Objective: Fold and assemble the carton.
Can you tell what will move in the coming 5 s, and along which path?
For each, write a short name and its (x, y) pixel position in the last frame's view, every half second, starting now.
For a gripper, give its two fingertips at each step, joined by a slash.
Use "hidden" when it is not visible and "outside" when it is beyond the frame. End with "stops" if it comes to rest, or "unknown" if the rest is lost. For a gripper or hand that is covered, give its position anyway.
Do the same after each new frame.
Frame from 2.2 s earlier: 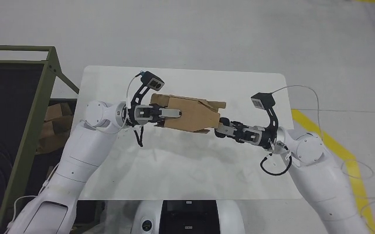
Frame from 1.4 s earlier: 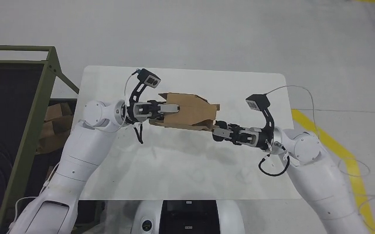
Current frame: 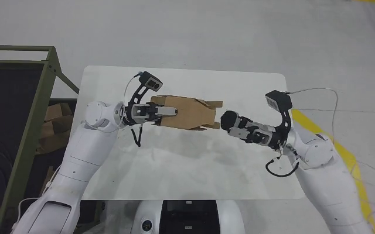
brown cardboard carton: (186, 112) (188, 112) (189, 114) (190, 117) (191, 119) (191, 120) (191, 121) (191, 121) (190, 123) stops
robot's left gripper: (178, 112)/(178, 112) (177, 111)/(177, 111) (182, 111)/(182, 111) (184, 115)/(184, 115) (185, 117)/(184, 117) (185, 119)/(185, 118) (186, 119)/(186, 119) stops
robot's right gripper: (230, 132)/(221, 118) (247, 140)/(238, 110) (232, 164)/(230, 114) (215, 154)/(223, 111) (208, 143)/(218, 111) (206, 138)/(216, 112) (205, 134)/(214, 113) (203, 130)/(208, 119) (201, 131)/(205, 120) (195, 133)/(199, 123) (189, 134)/(193, 124)

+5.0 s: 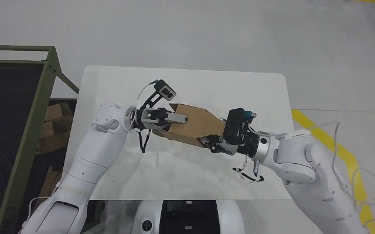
brown cardboard carton: (190, 125) (190, 126) (190, 125) (190, 124) (190, 124) (190, 124) (191, 121) (192, 116) stops
robot's left gripper: (188, 120)/(188, 120) (189, 121)/(189, 121) (188, 120)/(188, 120) (187, 119)/(187, 119) (189, 120)/(188, 119) (189, 120)/(189, 120) (187, 116)/(187, 116) (186, 112)/(186, 112) (191, 114)/(190, 114) stops
robot's right gripper: (189, 134)/(193, 124) (187, 132)/(189, 125) (190, 133)/(194, 120) (204, 137)/(211, 118) (199, 140)/(205, 123) (191, 135)/(196, 120) (201, 126)/(209, 109) (224, 123)/(234, 106) (230, 126)/(243, 100) (221, 128)/(237, 101) (219, 126)/(233, 105)

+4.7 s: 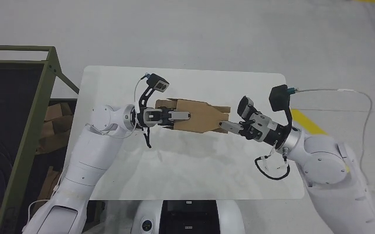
robot's right gripper: (220, 126)/(235, 102) (216, 127)/(229, 107) (214, 122)/(226, 105) (211, 117)/(219, 106) (207, 119)/(214, 108) (205, 119)/(211, 109) (204, 122)/(207, 113) (206, 119)/(208, 110) (208, 123)/(208, 115) (209, 127)/(208, 120) (206, 126)/(205, 119)

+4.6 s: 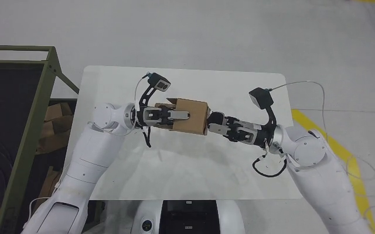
robot's right gripper: (209, 127)/(207, 120) (206, 126)/(205, 119) (203, 129)/(201, 121) (200, 127)/(199, 120) (204, 127)/(203, 120) (200, 126)/(200, 120) (194, 124)/(195, 119) (197, 123)/(197, 118) (209, 123)/(208, 117) (228, 134)/(224, 113) (232, 139)/(226, 111)

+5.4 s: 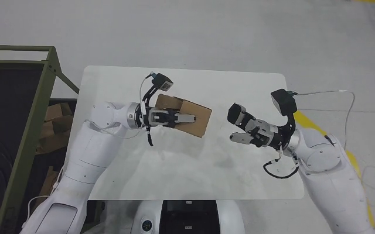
brown cardboard carton: (187, 116) (187, 118) (185, 117) (183, 116) (181, 114) (177, 117) (174, 121) (174, 123) (176, 125) stops
robot's left gripper: (196, 119)/(196, 119) (200, 130)/(200, 130) (196, 133)/(196, 133) (197, 135)/(197, 136) (193, 134)/(193, 135) (182, 133)/(182, 134) (177, 137)/(177, 137) (178, 138)/(178, 139) (178, 135)/(177, 140) (179, 132)/(179, 140) (183, 114)/(182, 145)
robot's right gripper: (232, 139)/(226, 111) (242, 131)/(240, 108) (247, 133)/(244, 109) (247, 133)/(244, 109) (247, 133)/(244, 109) (247, 132)/(246, 110) (246, 134)/(244, 112) (244, 133)/(243, 111) (244, 133)/(242, 111) (245, 132)/(243, 111) (238, 133)/(237, 116)

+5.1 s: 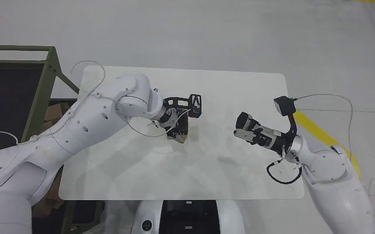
brown cardboard carton: (178, 125) (178, 123) (179, 122) (179, 122) (180, 122) (183, 122) (185, 126) (188, 129) stops
robot's left gripper: (183, 110)/(182, 144) (170, 95)/(173, 134) (154, 103)/(162, 125) (161, 104)/(167, 117) (169, 109)/(170, 110) (174, 112)/(174, 112) (178, 116)/(178, 116) (181, 118)/(181, 119) (178, 101)/(178, 133) (168, 96)/(173, 131) (162, 102)/(169, 135)
robot's right gripper: (235, 133)/(234, 118) (221, 137)/(226, 122) (215, 137)/(221, 123) (217, 136)/(223, 121) (218, 135)/(224, 121) (220, 135)/(225, 121) (220, 135)/(226, 122) (221, 137)/(226, 123) (220, 137)/(225, 123) (219, 140)/(222, 123) (220, 141)/(220, 123)

